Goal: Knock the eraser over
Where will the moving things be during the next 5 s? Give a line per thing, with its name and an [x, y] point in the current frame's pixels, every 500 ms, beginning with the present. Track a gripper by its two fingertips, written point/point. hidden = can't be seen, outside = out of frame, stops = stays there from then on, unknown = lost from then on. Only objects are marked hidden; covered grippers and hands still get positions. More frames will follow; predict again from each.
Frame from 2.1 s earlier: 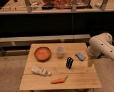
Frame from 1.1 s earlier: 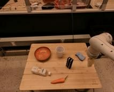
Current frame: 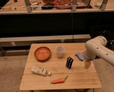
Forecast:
robot's right gripper: [85, 68]/[82, 55] [83, 70]/[80, 57] [82, 71]/[79, 58] [81, 71]/[77, 58] [81, 71]/[77, 59] [80, 72]/[76, 59] [79, 72]/[75, 60] [78, 71]/[74, 62] [76, 70]/[73, 63] [74, 67]/[73, 66] [70, 66]/[69, 66]

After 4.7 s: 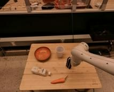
robot's right gripper: [73, 67]/[72, 66] [69, 66]/[69, 66] [67, 66]/[67, 66] [67, 66]/[67, 65] [67, 66]/[66, 65] [66, 65]/[66, 65] [66, 65]/[65, 64] [65, 65]/[65, 64] [65, 65]/[64, 64] [64, 65]/[64, 64] [64, 64]/[63, 64]

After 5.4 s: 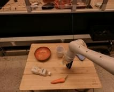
robot's right gripper: [63, 64]/[63, 64] [63, 64]/[62, 63] [62, 64]/[62, 63] [61, 64]/[61, 63] [61, 64]/[60, 63] [60, 64]/[60, 63] [60, 64]/[59, 63] [59, 63]/[59, 63] stops

